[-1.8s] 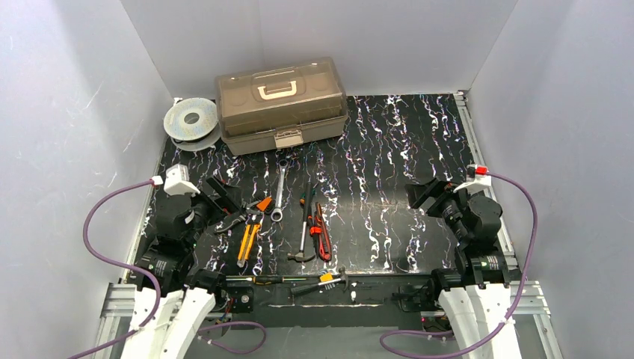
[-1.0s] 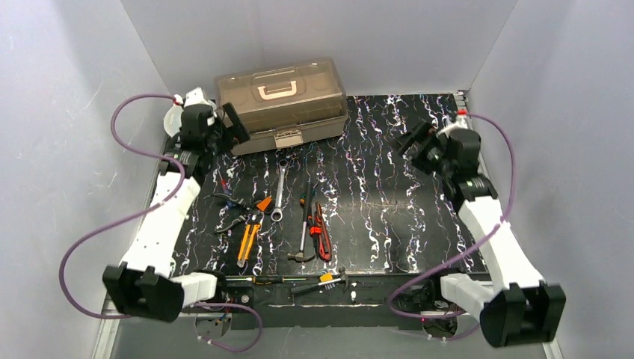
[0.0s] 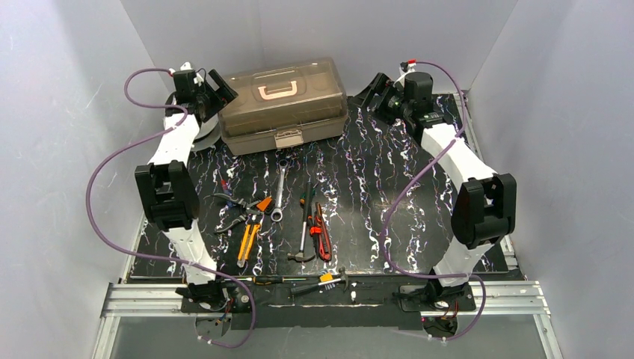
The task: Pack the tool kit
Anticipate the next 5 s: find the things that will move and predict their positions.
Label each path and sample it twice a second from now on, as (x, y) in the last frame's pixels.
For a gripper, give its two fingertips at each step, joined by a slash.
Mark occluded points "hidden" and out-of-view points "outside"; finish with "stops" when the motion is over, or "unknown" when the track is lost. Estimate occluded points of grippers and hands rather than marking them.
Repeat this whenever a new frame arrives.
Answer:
tan cantilever toolbox: (281, 106) (299, 112) (314, 117) (314, 117) (315, 117) (326, 123) (331, 125) (329, 125) (323, 124) stops
silver wrench: (280, 191) (288, 195) (293, 198) (293, 198) (295, 200) (306, 208) (310, 211) stops
stubby green screwdriver: (309, 194) (309, 194) (309, 194) (309, 194) (310, 195) (329, 205) (336, 209) stops
robot's left gripper: (220, 108)/(238, 94) (258, 136)/(274, 123) (256, 132)/(279, 123) (249, 104)/(271, 97) (257, 117)/(273, 109) (287, 142)/(305, 134) (285, 102)/(306, 95) (305, 109)/(317, 104) (298, 101)/(303, 98) (293, 102)/(297, 98) (291, 102)/(294, 98)
robot's right gripper: (352, 99)/(370, 111) (362, 111)/(381, 122) (376, 120)/(394, 135) (369, 122)/(389, 138) (370, 124)/(391, 140) (368, 127)/(390, 142) (358, 103)/(381, 117) (344, 107)/(364, 119) (336, 90)/(352, 100) (374, 107)/(388, 122) (353, 103)/(360, 117)

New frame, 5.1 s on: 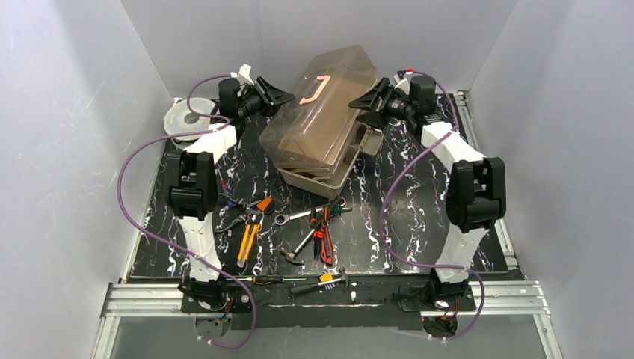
robot's left gripper: (291, 103)/(294, 98) (287, 106)/(290, 102) (291, 107)/(294, 103) (288, 110)/(294, 103) (266, 96)/(280, 84) (285, 86)/(312, 96) (314, 101)/(335, 128) (310, 109)/(318, 119) (305, 107)/(308, 111) (269, 105)/(269, 105) (246, 140)/(246, 140)
robot's right gripper: (350, 103)/(356, 116) (341, 100)/(348, 111) (346, 100)/(354, 110) (347, 99)/(353, 107) (342, 92)/(346, 99) (338, 90)/(342, 97) (334, 88)/(338, 96) (334, 84)/(339, 94) (367, 84)/(379, 97) (367, 129)/(383, 139) (364, 148)/(382, 155)

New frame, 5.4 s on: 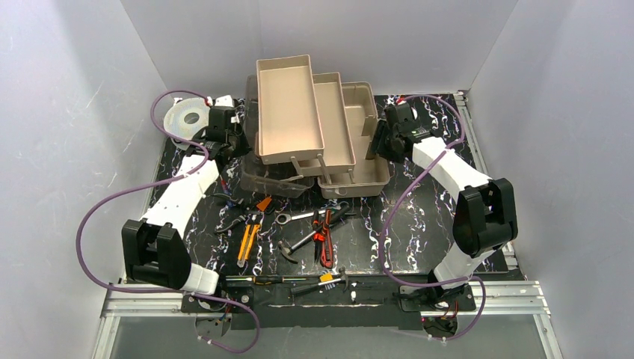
claw hammer with black grip: (313, 233) (313, 233) (313, 233) (313, 233) (313, 233) (312, 232) (311, 232) (309, 230) (305, 228) (301, 221) (305, 201)
red and black long-nose pliers: (320, 236) (320, 236) (320, 236) (320, 236) (320, 236) (321, 235) (322, 233) (323, 231) (324, 228) (332, 224) (347, 190)
robot's left gripper: (247, 145)/(247, 145) (245, 153)/(251, 150) (217, 148)/(239, 132) (228, 190)/(253, 178) (268, 223)/(293, 226) (275, 226)/(298, 234) (286, 228)/(307, 240) (296, 225)/(315, 239) (306, 230)/(318, 240) (302, 232)/(304, 233) (307, 220)/(309, 221)
robot's right gripper: (371, 152)/(388, 158) (370, 158)/(389, 163) (375, 172)/(395, 178) (352, 213)/(372, 212) (324, 227)/(344, 225) (318, 228)/(333, 227) (320, 227)/(326, 226) (326, 222)/(332, 221) (324, 219)/(329, 217) (334, 214)/(340, 213) (350, 190)/(356, 188)

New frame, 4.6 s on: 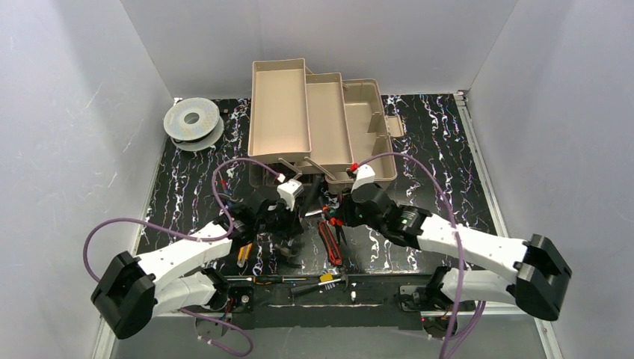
claw hammer with black grip: (300, 218) (306, 196) (286, 137) (274, 102) (277, 104) (278, 106) (278, 110) stops
red and black long-nose pliers: (336, 223) (350, 181) (359, 147) (360, 127) (348, 127) (336, 128) (324, 132) (320, 140) stops
robot's left gripper: (303, 229)/(304, 230) (309, 209)/(310, 210) (294, 137)/(296, 137) (279, 114)/(280, 113) (275, 111)/(289, 107) (256, 95)/(280, 91) (243, 157)/(269, 155) (237, 206)/(261, 198) (237, 230)/(265, 224) (242, 244)/(267, 237) (245, 251)/(264, 244)
robot's right gripper: (337, 211)/(343, 209) (358, 170)/(365, 168) (378, 115)/(384, 115) (363, 114)/(369, 114) (356, 115)/(361, 116) (338, 115)/(343, 116) (325, 117)/(330, 119) (320, 115)/(337, 120) (337, 158)/(358, 156) (325, 226)/(347, 217) (323, 247)/(343, 237)

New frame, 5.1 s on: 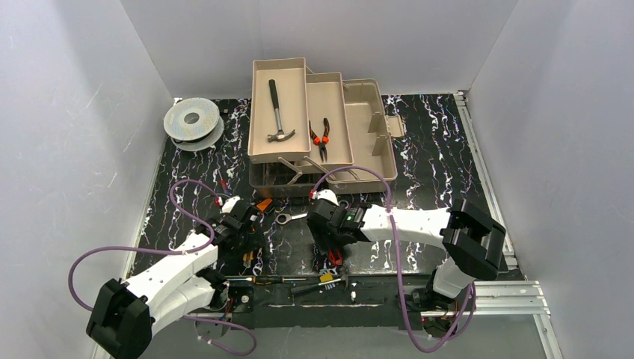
yellow-orange utility knife: (251, 241) (262, 235) (275, 228) (290, 220) (302, 215) (347, 179) (397, 135) (371, 139) (361, 146) stops
robot's left gripper: (246, 250)/(263, 244) (257, 247)/(261, 245) (268, 239)/(272, 238) (288, 226)/(292, 226) (303, 219)/(306, 220) (297, 217)/(312, 221) (284, 230)/(304, 229) (274, 233)/(296, 232) (259, 233)/(284, 229) (247, 228)/(274, 224) (253, 231)/(279, 228)
robot's right gripper: (323, 248)/(342, 239) (323, 252)/(341, 244) (323, 246)/(342, 238) (312, 203)/(331, 199) (299, 202)/(307, 201) (326, 180)/(331, 180) (393, 125)/(399, 126) (364, 128)/(375, 129) (359, 144)/(381, 143) (326, 221)/(347, 214) (317, 247)/(336, 239)

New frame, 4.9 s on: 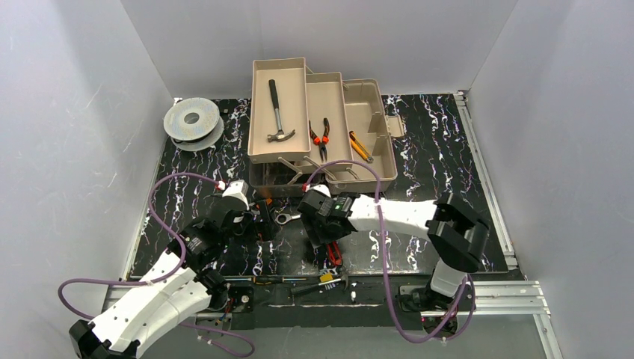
red and black utility knife: (330, 243) (329, 244) (332, 229) (365, 163) (366, 135) (368, 143) (368, 158) stops
robot's left gripper: (253, 230)/(279, 227) (253, 231)/(280, 230) (255, 231)/(281, 231) (253, 231)/(279, 229) (247, 232)/(274, 225) (251, 234)/(277, 228) (259, 236)/(284, 234) (269, 226)/(293, 229) (284, 227)/(307, 237) (282, 222)/(305, 230) (276, 209)/(299, 212)
robot's right gripper: (317, 245)/(336, 236) (324, 248)/(334, 244) (325, 230)/(336, 225) (359, 162)/(371, 161) (358, 138)/(369, 139) (361, 143)/(371, 144) (361, 138)/(383, 140) (360, 180)/(377, 177) (349, 221)/(365, 218) (347, 215)/(364, 216) (348, 186)/(364, 189)

